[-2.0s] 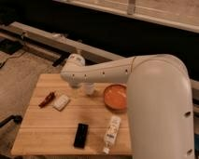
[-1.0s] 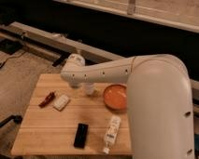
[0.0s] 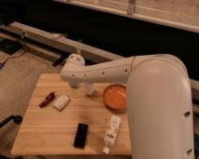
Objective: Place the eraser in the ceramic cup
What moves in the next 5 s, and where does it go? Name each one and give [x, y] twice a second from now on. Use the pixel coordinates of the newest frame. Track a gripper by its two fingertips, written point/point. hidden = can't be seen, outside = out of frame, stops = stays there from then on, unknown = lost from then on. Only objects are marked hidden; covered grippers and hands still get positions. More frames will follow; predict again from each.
robot's right gripper: [79, 80]/[77, 99] [73, 85]/[75, 105] [69, 98]/[75, 119] [77, 110]/[82, 132] [78, 113]/[83, 135] [75, 113]/[83, 133] [75, 119]/[86, 137] [79, 125]/[90, 144] [78, 128]/[89, 148] [76, 129]/[87, 149] [76, 129]/[86, 149]

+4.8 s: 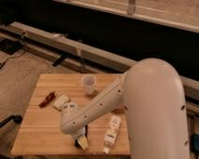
black rectangular eraser: [81, 136] [81, 135] [80, 134] [80, 133] [80, 132] [79, 132] [79, 131] [79, 129] [79, 126] [80, 118] [83, 102]
robot's right gripper: [76, 129]/[86, 149] [75, 128]/[85, 148] [74, 127]/[84, 147] [73, 125]/[82, 145] [70, 122]/[78, 143] [71, 123]/[80, 143] [73, 125]/[83, 144] [77, 130]/[82, 139] [79, 133]/[80, 134] [78, 122]/[78, 123] [82, 105]/[82, 106]

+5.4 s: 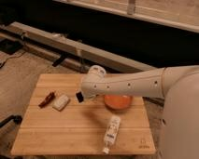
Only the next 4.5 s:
black rectangular eraser: [88, 94] [89, 90] [88, 86] [88, 82] [86, 80] [85, 80] [85, 80] [85, 80] hidden hidden
robot's right gripper: [86, 98]/[86, 99] [86, 92]/[86, 93] [85, 88]/[86, 89] [85, 84]/[85, 86] [84, 82]/[84, 83] [81, 81]/[82, 83] [81, 78]/[82, 86] [82, 74]/[82, 89] stops

